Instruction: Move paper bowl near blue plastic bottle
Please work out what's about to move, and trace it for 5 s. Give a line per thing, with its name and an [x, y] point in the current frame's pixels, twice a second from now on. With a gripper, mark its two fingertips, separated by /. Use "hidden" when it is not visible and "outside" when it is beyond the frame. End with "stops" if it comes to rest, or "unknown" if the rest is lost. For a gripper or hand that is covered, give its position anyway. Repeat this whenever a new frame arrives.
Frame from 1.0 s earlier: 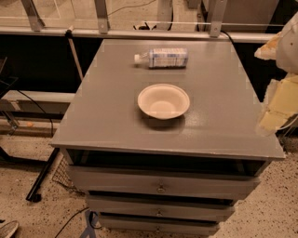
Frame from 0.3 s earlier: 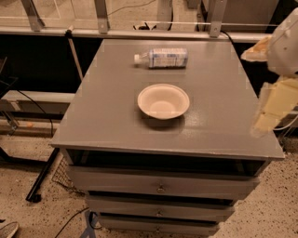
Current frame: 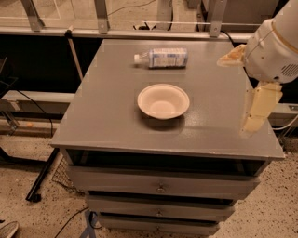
white paper bowl: [163, 101] [163, 101] [163, 101] [163, 101] [163, 101] [163, 101] [164, 101] [165, 100] [165, 100] [166, 99] [168, 96]
robot gripper with yellow fingers: [218, 63]/[244, 135] [201, 70]/[237, 137] [192, 74]/[231, 137] [185, 77]/[226, 135] [176, 80]/[218, 133] [167, 85]/[211, 133] [166, 92]/[201, 129] [170, 101]/[191, 124] [174, 110]/[181, 119] [174, 108]/[179, 116] [177, 106]/[181, 111]

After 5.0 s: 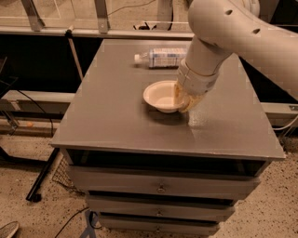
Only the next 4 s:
white paper bowl: [168, 96] [173, 88] [179, 79] [183, 74] [186, 71] [186, 71] [187, 73] stops
robot gripper with yellow fingers: [177, 106]/[181, 111] [182, 97]/[185, 102] [187, 87]/[190, 93] [190, 83]/[193, 88] [193, 79]/[195, 84] [193, 80]/[195, 85] [189, 75]/[199, 90] [186, 67]/[206, 97] [187, 59]/[219, 103]

